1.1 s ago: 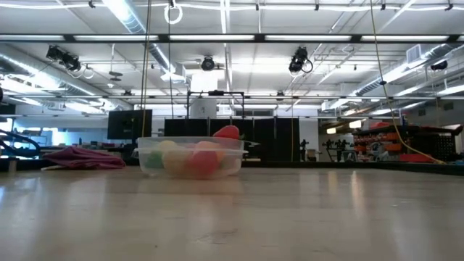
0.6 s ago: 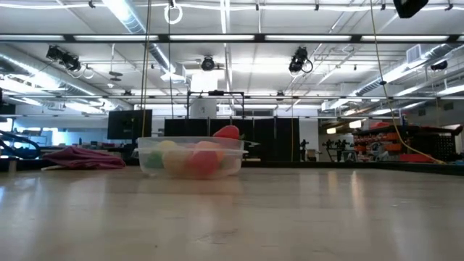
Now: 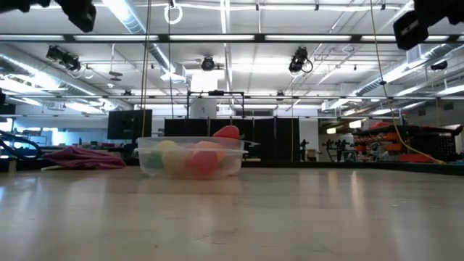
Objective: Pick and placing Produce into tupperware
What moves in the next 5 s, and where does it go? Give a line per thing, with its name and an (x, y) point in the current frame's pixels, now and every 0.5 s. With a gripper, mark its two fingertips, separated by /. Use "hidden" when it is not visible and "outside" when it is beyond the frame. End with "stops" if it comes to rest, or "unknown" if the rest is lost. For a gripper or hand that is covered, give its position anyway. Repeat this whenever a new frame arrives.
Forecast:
robot's left gripper: outside outside outside (107, 17)/outside (105, 60)/(71, 28) (105, 63)/(71, 33) stops
robot's right gripper: outside outside outside/(395, 15) (410, 12)/(393, 26) (406, 42)/(390, 55) stops

